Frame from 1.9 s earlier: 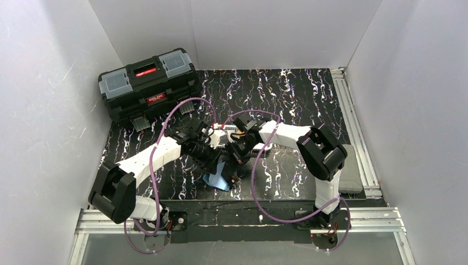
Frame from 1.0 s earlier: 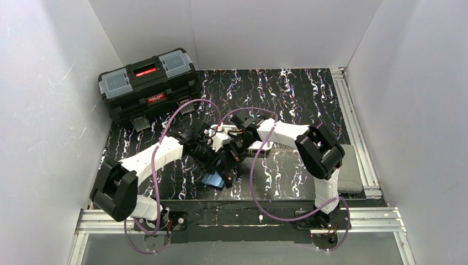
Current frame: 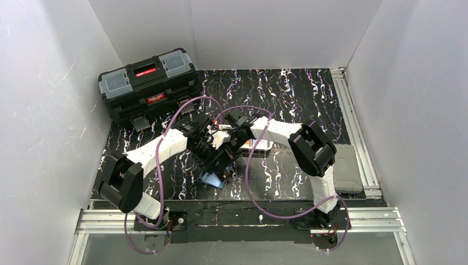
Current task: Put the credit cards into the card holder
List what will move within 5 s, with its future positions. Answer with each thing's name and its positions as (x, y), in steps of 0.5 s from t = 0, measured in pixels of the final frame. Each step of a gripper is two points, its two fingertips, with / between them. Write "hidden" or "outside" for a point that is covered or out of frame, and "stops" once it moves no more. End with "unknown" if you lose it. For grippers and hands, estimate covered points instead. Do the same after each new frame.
blue card holder: (216, 174) (214, 173) (213, 173) (212, 172) (209, 170) (208, 168) (207, 167) (206, 166) (206, 165) (207, 165) (213, 145)
black credit card: (222, 171) (222, 170) (221, 170) (220, 170) (218, 171) (216, 171) (215, 170) (215, 170) (213, 170) (213, 170) (221, 155)
left gripper: (206, 170)/(209, 168) (205, 169)/(208, 168) (204, 169)/(207, 167) (203, 168)/(206, 167) (202, 166)/(205, 165) (200, 163)/(203, 162) (199, 162)/(202, 161) (198, 161)/(200, 159) (198, 161)/(201, 160) (197, 161)/(199, 159) (203, 145)/(205, 143)
right gripper: (222, 164)/(225, 165) (222, 164)/(225, 165) (221, 163)/(224, 165) (221, 163)/(224, 165) (220, 164)/(223, 165) (220, 165)/(223, 166) (219, 164)/(222, 165) (219, 163)/(222, 165) (219, 163)/(221, 165) (218, 164)/(221, 165) (226, 150)/(228, 152)

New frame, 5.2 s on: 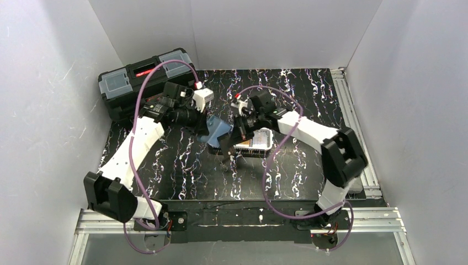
blue card holder: (218, 132) (228, 117) (226, 115) (230, 116) (234, 117) (235, 110) (237, 107) (236, 104) (236, 103) (237, 104) (238, 105)
black credit card: (227, 144) (236, 128) (253, 110) (253, 108) (252, 107) (249, 101) (246, 103) (244, 106) (240, 108) (241, 110) (248, 103)
left gripper: (207, 135)/(208, 132) (221, 125)/(221, 122) (217, 126)/(217, 123) (218, 125)/(218, 122) (219, 123)/(219, 121) (220, 119)/(220, 117) (221, 116)/(221, 114) stops
right gripper: (231, 141)/(233, 143) (241, 125)/(241, 127) (254, 112)/(254, 114) (254, 111)/(254, 113) (253, 111)/(253, 113) (250, 105)/(250, 108) (247, 107)/(247, 109) (245, 109)/(245, 111) (241, 111)/(241, 113) (242, 113)/(242, 115) (248, 106)/(248, 109)

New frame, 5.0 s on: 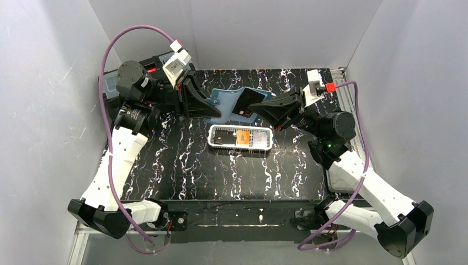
black credit card: (248, 102) (247, 106) (245, 109) (244, 110) (244, 111) (243, 112) (244, 111) (244, 110) (242, 110) (239, 115) (244, 113)
right gripper: (249, 106)/(249, 108) (247, 109)/(247, 111) (246, 112)/(246, 114) (245, 113)/(245, 115) (243, 113)/(243, 115) (242, 114)/(242, 116) (243, 114)/(243, 116) (242, 112)/(242, 115) (241, 112)/(241, 114) (240, 117)/(240, 119) (246, 115)/(246, 117)

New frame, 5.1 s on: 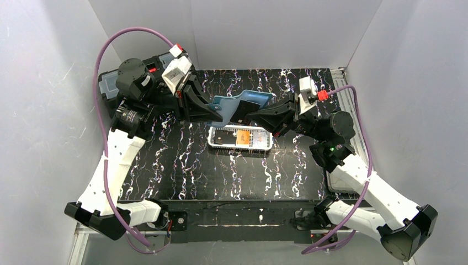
blue card holder: (238, 108) (238, 110) (240, 122) (244, 137) (248, 153) (244, 161) (236, 165) (232, 166) stops
black credit card: (245, 113) (248, 109) (247, 117) (247, 128) (246, 138) (247, 151) (247, 162) (242, 164) (245, 170) (242, 168) (240, 171)
left gripper: (222, 121)/(222, 118) (222, 122)/(222, 119) (226, 130)/(226, 127) (232, 141)/(232, 138) (238, 151)/(238, 149) (235, 160)/(235, 158) (228, 167)/(229, 165) (223, 170)/(224, 168) (222, 171)/(224, 169) (220, 172)/(227, 169) (212, 170)/(224, 163)
right gripper: (246, 115)/(246, 117) (249, 112)/(249, 114) (249, 119)/(249, 121) (249, 129)/(249, 131) (248, 139)/(248, 141) (250, 148)/(250, 150) (251, 156)/(252, 158) (244, 160)/(246, 162) (247, 166)/(249, 168) stops

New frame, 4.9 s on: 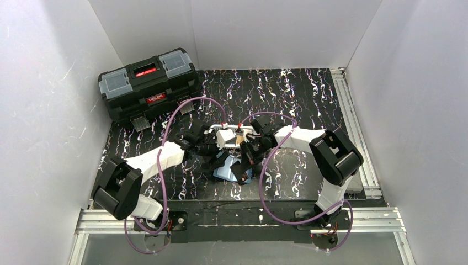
black credit card: (240, 171) (242, 172) (241, 162) (240, 153) (239, 152) (238, 152) (238, 152) (239, 152) (239, 152) (238, 154) (236, 156)
left gripper: (212, 169)/(224, 163) (211, 172)/(224, 167) (213, 176)/(223, 172) (216, 180)/(222, 176) stops
right gripper: (244, 166)/(246, 168) (245, 166)/(247, 168) (243, 158)/(245, 159) (240, 150)/(243, 152) (239, 150)/(242, 152) (239, 150)/(242, 152) (239, 150)/(242, 152) (239, 150)/(242, 151) (240, 150)/(243, 151) (238, 152)/(241, 153) (237, 154)/(240, 155)

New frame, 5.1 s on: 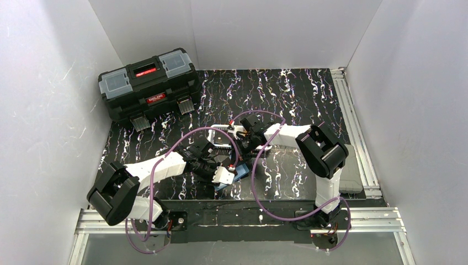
black credit card: (236, 157) (236, 157) (234, 157) (231, 162) (228, 167) (226, 170) stops
left gripper: (217, 182)/(222, 178) (217, 182)/(222, 178) (217, 182)/(222, 178) (216, 181)/(219, 176) (215, 180)/(216, 173) (214, 181)/(214, 172) stops
right gripper: (237, 154)/(240, 155) (237, 154)/(240, 155) (235, 154)/(238, 155) (232, 158)/(235, 160) (229, 164)/(232, 164) (227, 166)/(231, 167) stops

